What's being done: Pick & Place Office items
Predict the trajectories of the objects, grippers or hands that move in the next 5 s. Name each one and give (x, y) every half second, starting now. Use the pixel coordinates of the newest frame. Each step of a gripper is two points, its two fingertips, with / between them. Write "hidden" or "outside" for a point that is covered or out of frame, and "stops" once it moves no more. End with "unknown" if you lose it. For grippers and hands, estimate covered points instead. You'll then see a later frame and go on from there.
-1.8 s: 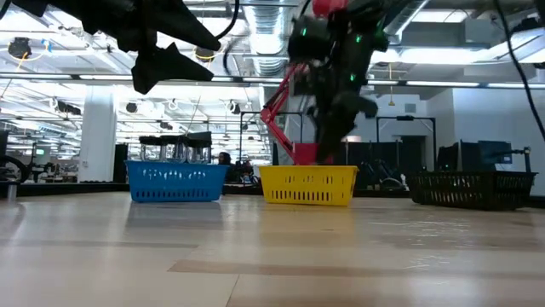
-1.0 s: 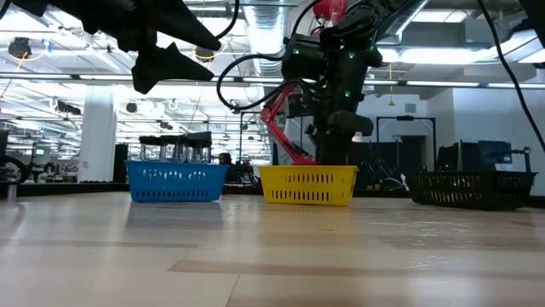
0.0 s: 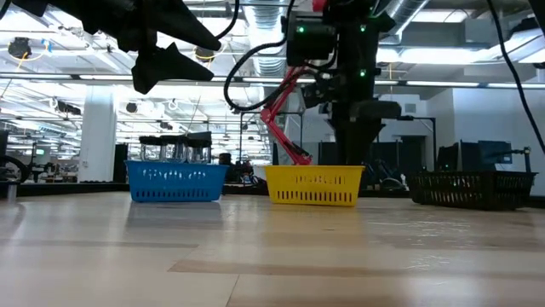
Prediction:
robot's left gripper: (213, 75)/(219, 49) (213, 75)/(219, 49) (213, 75)/(219, 49) (213, 75)/(219, 49) (215, 73)/(221, 45) (226, 30)/outside outside outside (22, 39)/outside outside outside
robot's right gripper: (352, 167)/(344, 162) (370, 142)/(357, 139) (396, 90)/(383, 91) (462, 8)/(434, 18) (486, 36)/(460, 52) (462, 19)/(432, 35) (437, 32)/(411, 46) (416, 45)/(396, 56) (415, 48)/(395, 58) (416, 53)/(397, 65) (416, 53)/(397, 64)

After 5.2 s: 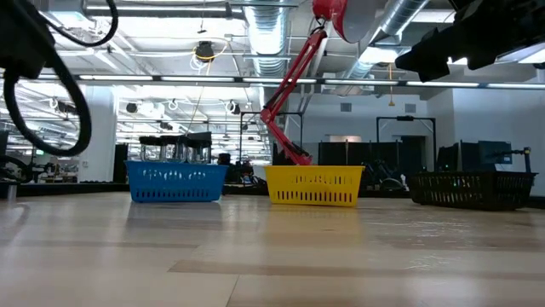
black wristwatch: hidden hidden (114, 204) (359, 203) (368, 202) (376, 202) (379, 202) (375, 195) (349, 162) (364, 100) (410, 93)
robot's left gripper: outside outside (134, 161)/(129, 156) (266, 124)/(265, 122) (299, 102)/(300, 87) (240, 58)/(239, 49) (210, 69)/(210, 60) (216, 60)/(216, 50) stops
robot's right gripper: (416, 53)/(397, 64) (415, 51)/(397, 63) (415, 50)/(396, 62) (415, 50)/(396, 62) (418, 82)/(395, 92) (407, 144)/(377, 149) (424, 228)/(388, 223) (402, 226)/(388, 224) (355, 197)/(353, 196) (356, 81)/(355, 81) (427, 118)/(426, 118)

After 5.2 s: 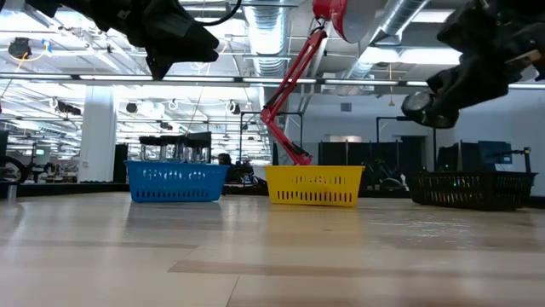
black wristwatch: (430, 110) (439, 136) (446, 159) (446, 168) (446, 172) hidden hidden hidden hidden hidden hidden
robot's right gripper: (430, 116)/(429, 117) (427, 111)/(426, 112) (429, 144)/(429, 145) (422, 144)/(422, 145) (423, 162)/(425, 164) (421, 173)/(427, 176) (419, 155)/(427, 158) (442, 171)/(448, 172) (450, 176)/(450, 176) (429, 162)/(429, 162) (449, 190)/(449, 190)

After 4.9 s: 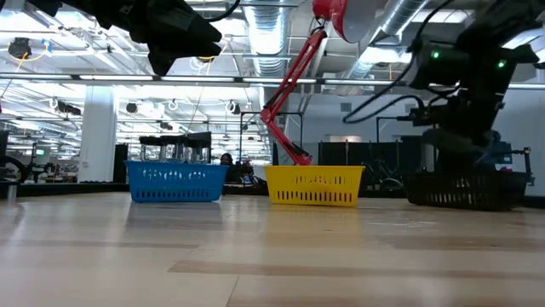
robot's left gripper: (220, 50)/(220, 40) (220, 50)/(220, 40) (221, 50)/(221, 39) (221, 49)/(221, 38) (221, 49)/(221, 38) (222, 47)/(222, 36) (232, 6)/outside outside (122, 33)/(120, 29) (69, 107)/(61, 99) (10, 151)/outside
robot's right gripper: (446, 186)/(446, 186) (448, 176)/(448, 176) (448, 172)/(448, 172) (445, 173)/(445, 173) (401, 126)/(401, 126) (402, 114)/(402, 114) (367, 114)/(367, 114) (366, 133)/(366, 133) stops

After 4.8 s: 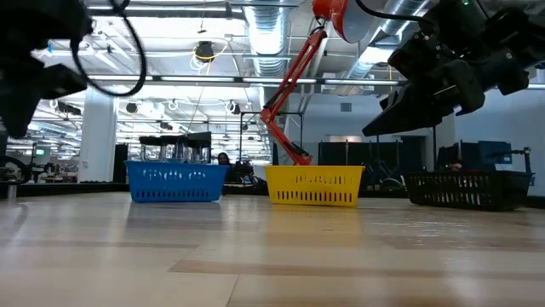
green wristwatch: hidden hidden hidden hidden hidden hidden hidden hidden hidden (26, 140) (139, 97)
robot's left gripper: (25, 136)/outside (14, 150)/outside outside outside outside outside outside outside outside (36, 125)/(26, 115) (172, 36)/(170, 31)
robot's right gripper: (364, 133)/(364, 133) (364, 133)/(364, 133) (364, 134)/(364, 134) (364, 134)/(364, 134) (364, 134)/(364, 134) (364, 134)/(364, 134) (365, 135)/(365, 135) (365, 135)/(365, 135) (365, 135)/(365, 135) (365, 134)/(365, 134) (355, 109)/(355, 109)

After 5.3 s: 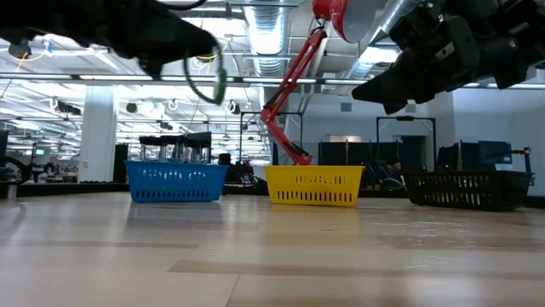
green wristwatch: (206, 72) (220, 57) (234, 42) (242, 36) (250, 37) (261, 36) (264, 43) (276, 51) (288, 55) (327, 61) (371, 73)
robot's left gripper: (208, 46)/(207, 41) (253, 37)/(251, 33) (251, 23)/(247, 17) (253, 8)/(246, 1) (249, 5)/outside (257, 17)/(251, 10) (264, 27)/(256, 16) (269, 42)/(260, 23) (270, 53)/(267, 38) stops
robot's right gripper: (352, 95)/(352, 95) (354, 85)/(354, 85) (351, 29)/(340, 40) (291, 6)/(269, 29) outside/(256, 15) outside/(260, 10) (263, 11)/(262, 13) (262, 29)/(261, 31) (264, 30)/(263, 32) (307, 43)/(307, 44) (379, 62)/(379, 63)

